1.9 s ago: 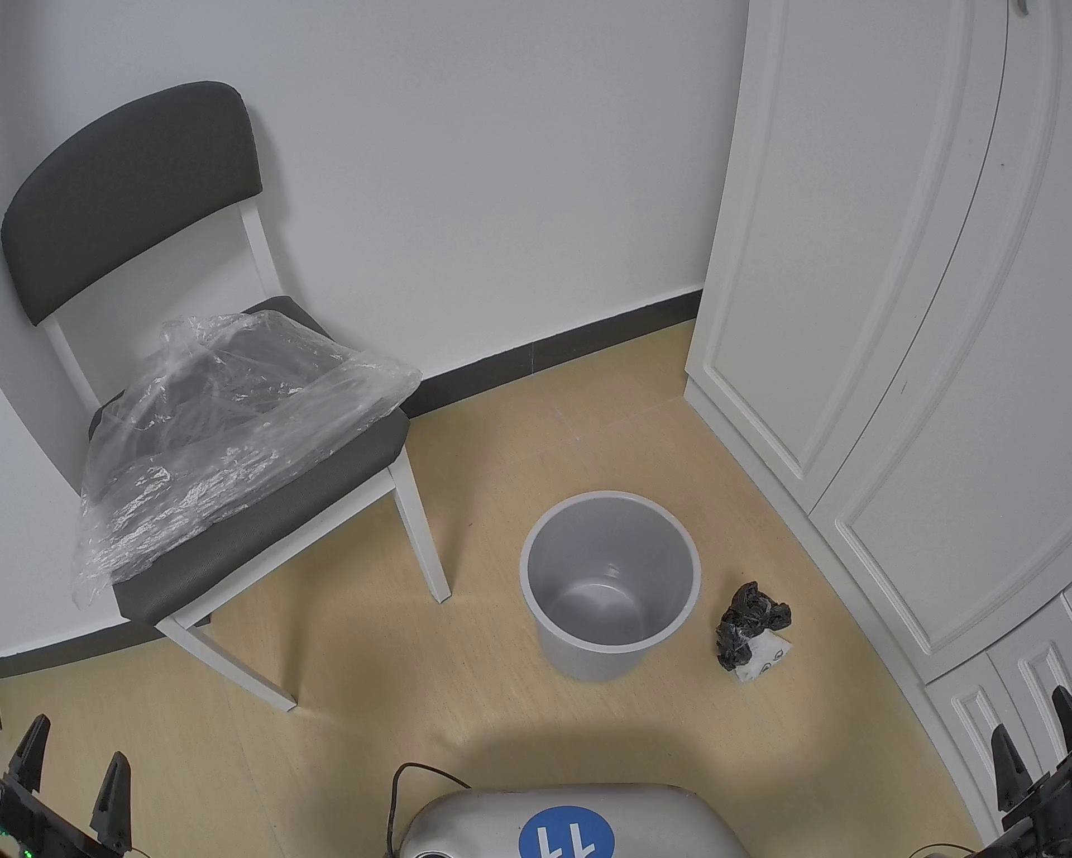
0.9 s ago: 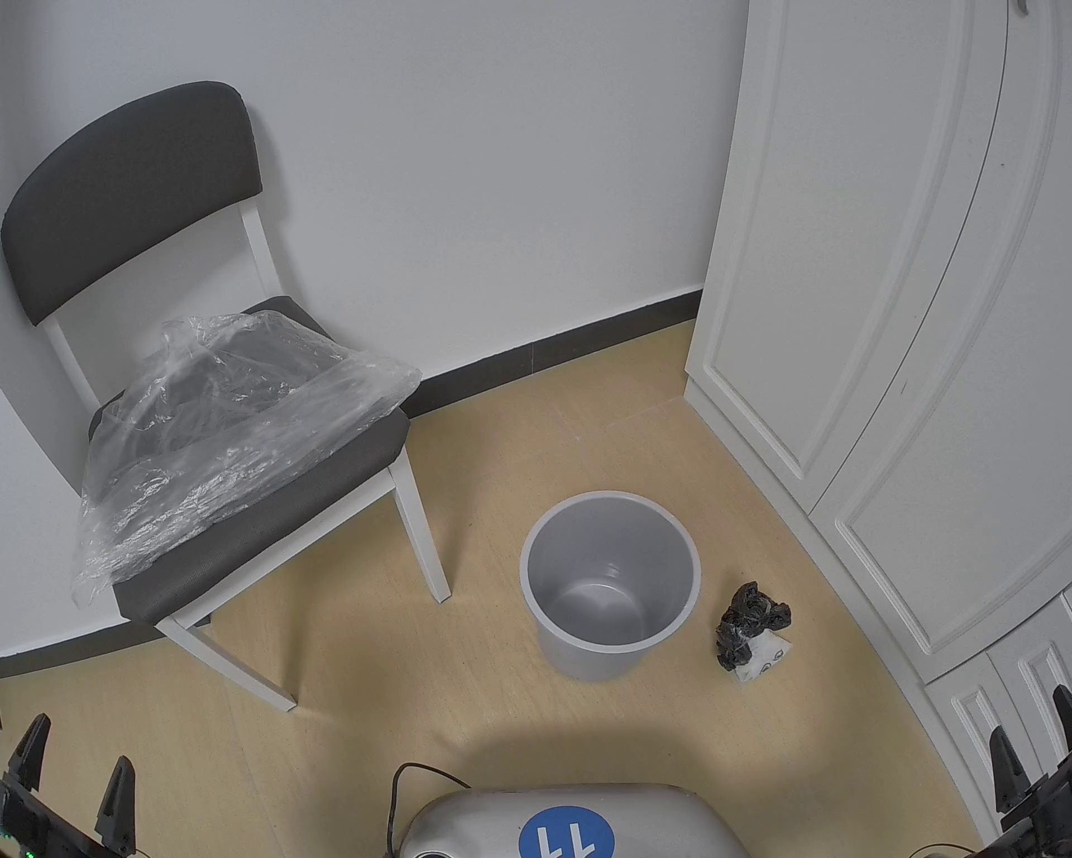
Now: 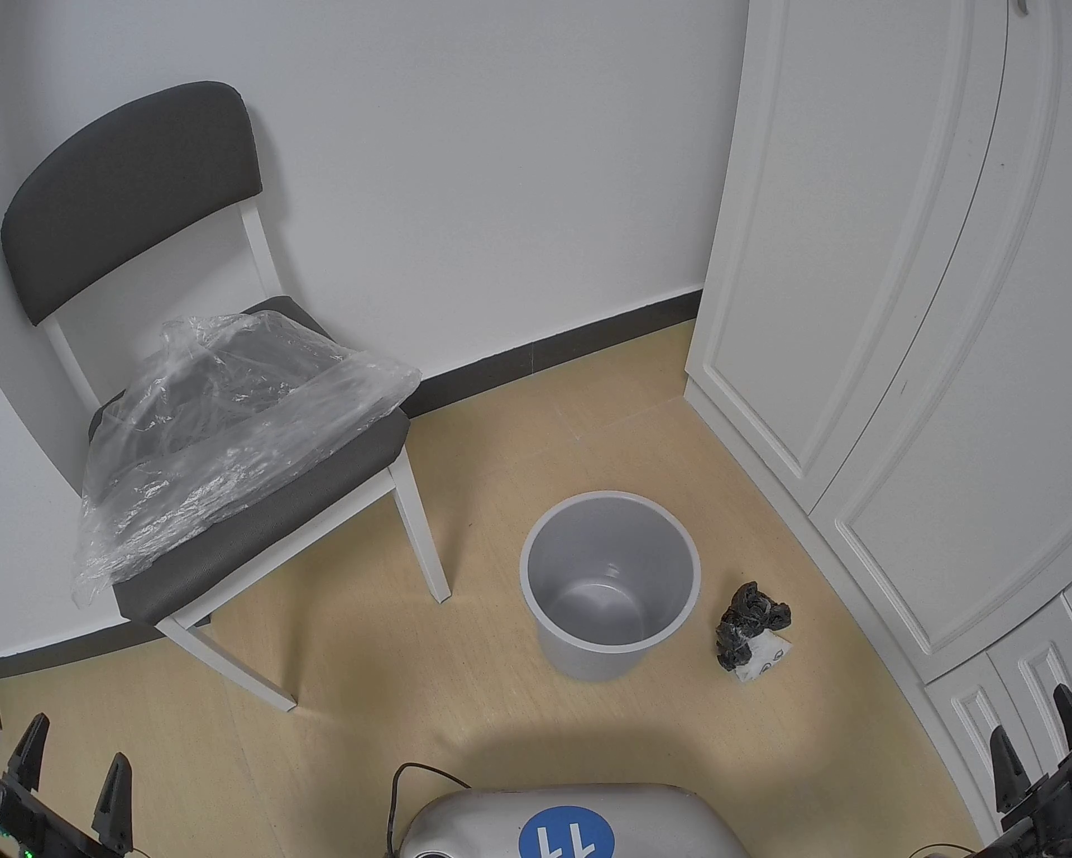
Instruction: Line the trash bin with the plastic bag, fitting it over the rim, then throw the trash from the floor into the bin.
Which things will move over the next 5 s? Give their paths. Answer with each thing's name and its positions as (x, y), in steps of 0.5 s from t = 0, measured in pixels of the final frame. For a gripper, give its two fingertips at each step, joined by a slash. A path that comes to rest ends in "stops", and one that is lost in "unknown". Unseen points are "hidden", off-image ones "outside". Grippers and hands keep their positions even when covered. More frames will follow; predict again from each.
robot's left gripper: (46, 718)/(120, 755) (16, 687)/(78, 723) (21, 683)/(99, 736) (26, 559)/(114, 618) (31, 565)/(107, 629) (30, 541)/(99, 595) (40, 538)/(104, 586) (21, 499)/(87, 539) (32, 498)/(100, 534) (32, 473)/(98, 495) (54, 496)/(123, 523)
robot's right gripper: (999, 729)/(1057, 690) (1033, 701)/outside outside (1046, 344)/outside (980, 314)/(1030, 350) (975, 315)/(1027, 351) (980, 309)/(1031, 348) (989, 301)/(1039, 342) stops

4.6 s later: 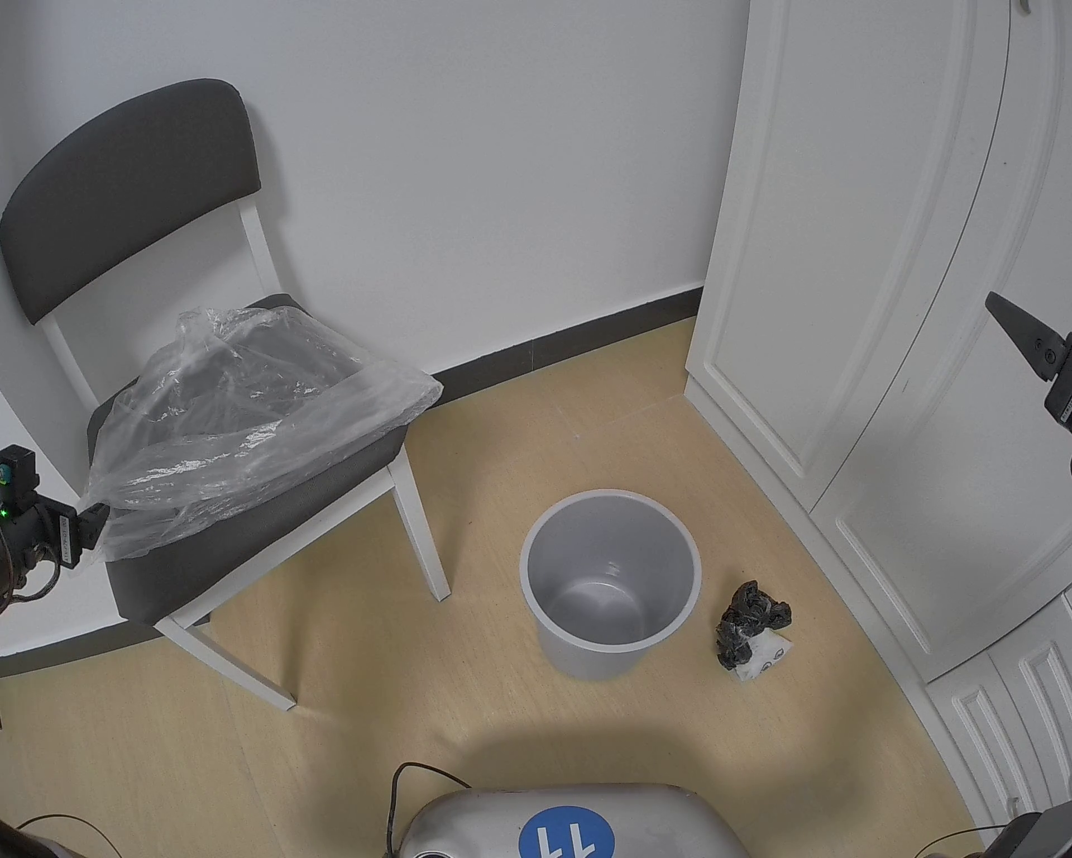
clear plastic bag: (250, 422) (251, 425) (252, 427) (253, 429) (256, 425) (262, 419) (263, 419) (263, 419) (264, 425) (287, 437) (342, 452)
robot's left gripper: (36, 481)/(102, 503) (63, 505)/(132, 534) (78, 516)/(147, 558) (83, 533)/(152, 576) (72, 491)/(143, 529) (89, 486)/(162, 524) (88, 470)/(162, 507) (85, 457)/(159, 492) (123, 481)/(127, 483) (169, 477)/(174, 479) (285, 403)/(291, 405)
robot's right gripper: (992, 299)/(1041, 341) (992, 300)/(1041, 342) (992, 300)/(1041, 341) (992, 300)/(1041, 342) (993, 299)/(1042, 341) (994, 298)/(1043, 340) (994, 298)/(1043, 340) (993, 297)/(1039, 339) (986, 298)/(1031, 339) (894, 313)/(953, 353) (746, 471)/(827, 477)

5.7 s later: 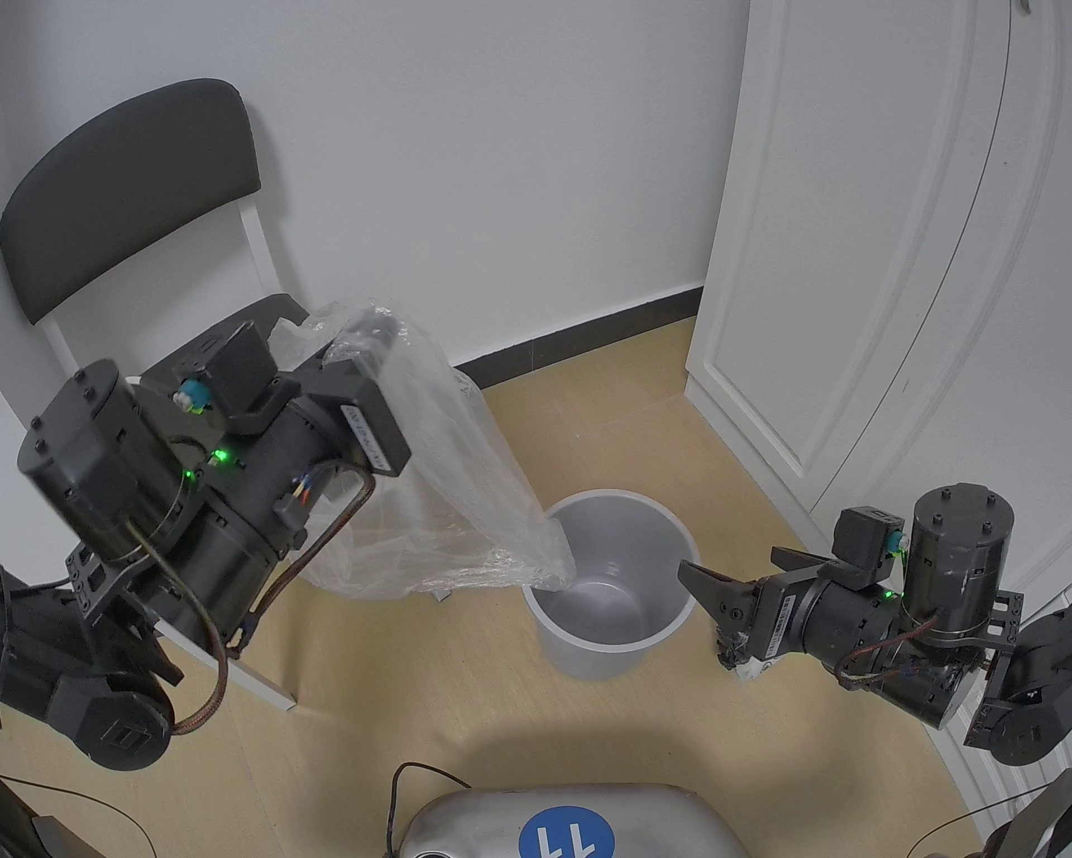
clear plastic bag: (419, 473) (437, 481) (477, 501) (514, 511) (531, 504) (544, 493) (539, 503) (531, 509) (523, 504) (516, 499) (509, 494)
robot's left gripper: (383, 321)/(390, 321) (422, 325)/(429, 325) (444, 313)/(452, 313) (425, 283)/(433, 282) (416, 272)/(425, 271) (430, 289)/(438, 288) (451, 315)/(461, 314) (460, 315)/(470, 315) (445, 299)/(455, 299) (424, 272)/(433, 270) (418, 265)/(427, 264)
robot's right gripper: (686, 566)/(774, 552) (654, 645)/(747, 606) (614, 712)/(708, 642) (618, 719)/(712, 656) (663, 658)/(758, 605) (737, 494)/(824, 483) (667, 512)/(753, 505) (656, 551)/(743, 537) (611, 647)/(702, 611) (643, 647)/(660, 642) (665, 598)/(671, 597)

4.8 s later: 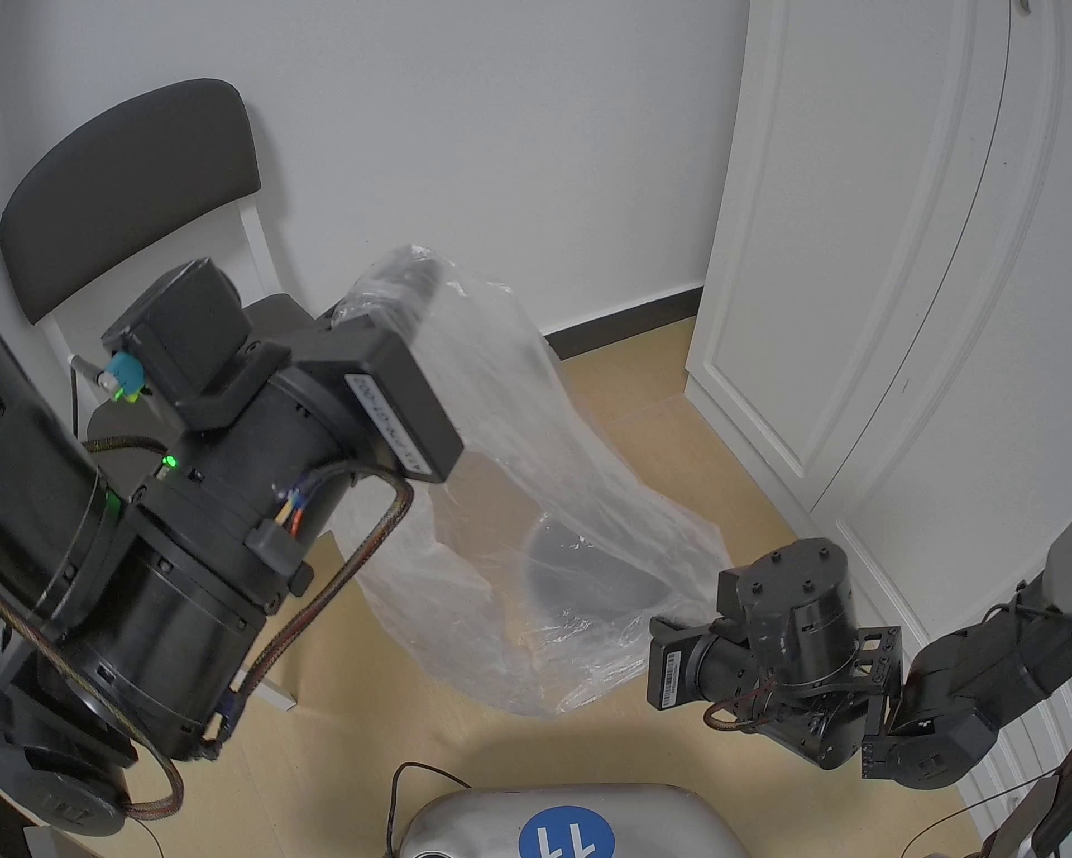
clear plastic bag: (511, 496) (506, 492) (501, 488) (479, 481) (472, 483) (474, 482) (475, 481) (476, 481) (477, 482) (485, 482) (511, 509)
robot's left gripper: (419, 266)/(428, 264) (415, 262)/(424, 261) (404, 243)/(413, 241) (397, 230)/(406, 227) (393, 227)/(403, 225) (393, 219)/(402, 216) (395, 221)/(404, 219) (396, 223)/(405, 221) (398, 224)/(407, 221) (401, 229)/(411, 226) (374, 283)/(382, 282)
robot's right gripper: (656, 623)/(661, 622) (626, 612)/(713, 595) (615, 620)/(715, 617) (603, 584)/(701, 600) (613, 613)/(712, 617) (592, 639)/(691, 641) (589, 637)/(687, 640) (575, 628)/(671, 634) (574, 637)/(670, 641) (625, 634)/(630, 634) (680, 573)/(685, 573)

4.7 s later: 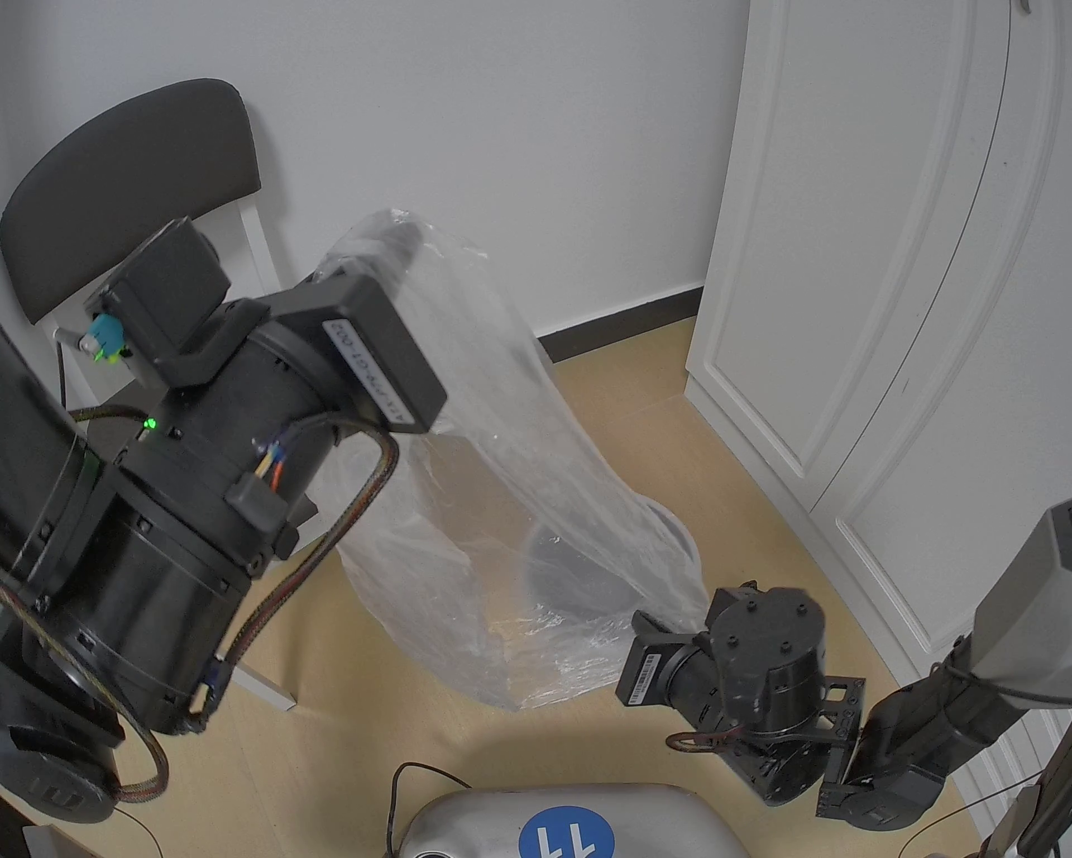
clear plastic bag: (492, 481) (523, 528) (536, 540) (556, 561) (562, 588) (568, 605) (571, 595) (579, 587) (585, 579) (585, 574) (589, 570)
robot's left gripper: (398, 230)/(407, 228) (365, 363)/(372, 364) (314, 421)/(321, 423) (326, 487)/(333, 490) (327, 511)/(333, 515) (313, 503)/(318, 507) (303, 480)/(308, 483) (326, 477)/(332, 480) (320, 479)/(326, 482) (315, 478)/(321, 481) (344, 475)/(349, 478)
robot's right gripper: (639, 616)/(644, 616) (708, 552)/(713, 551) (772, 492)/(777, 491) (800, 482)/(804, 482) (814, 520)/(819, 518) (843, 552)/(847, 548) (850, 539)/(853, 536) (856, 527)/(859, 524) (868, 522)/(872, 520) (874, 518)/(878, 516) (852, 495)/(856, 492)

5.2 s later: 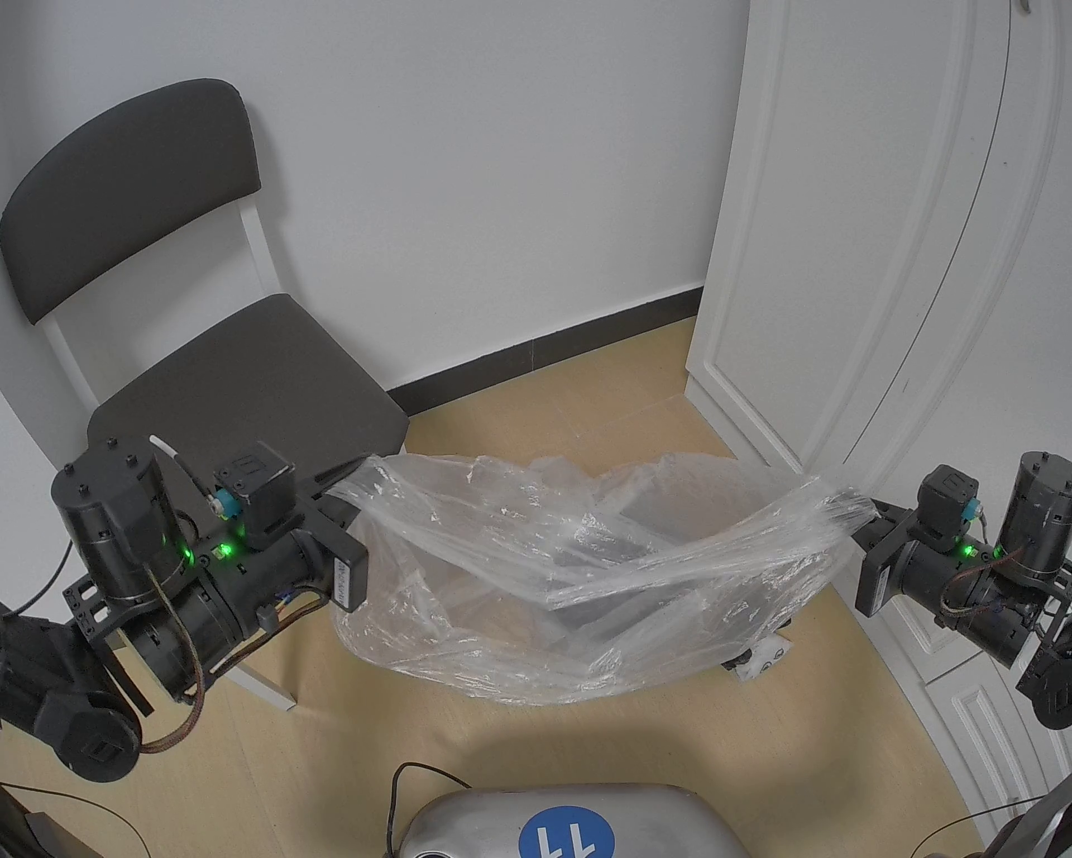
clear plastic bag: (591, 570) (616, 575) (633, 585) (646, 558) (657, 553) (657, 566) (653, 577) stops
robot's left gripper: (372, 461)/(378, 465) (465, 468)/(471, 472) (545, 482)/(552, 486) (593, 428)/(600, 431) (608, 441)/(614, 443) (613, 462)/(620, 465) (596, 465)/(602, 467) (588, 464)/(593, 466) (585, 455)/(590, 456) (596, 466)/(601, 466) (605, 478)/(609, 478)
robot's right gripper: (833, 500)/(836, 497) (801, 501)/(805, 498) (761, 494)/(765, 492) (768, 479)/(773, 476) (765, 466)/(769, 464) (761, 486)/(765, 484) (762, 502)/(766, 500) (752, 517)/(756, 515) (755, 518)/(758, 516) (752, 516)/(756, 515) (731, 519)/(735, 518)

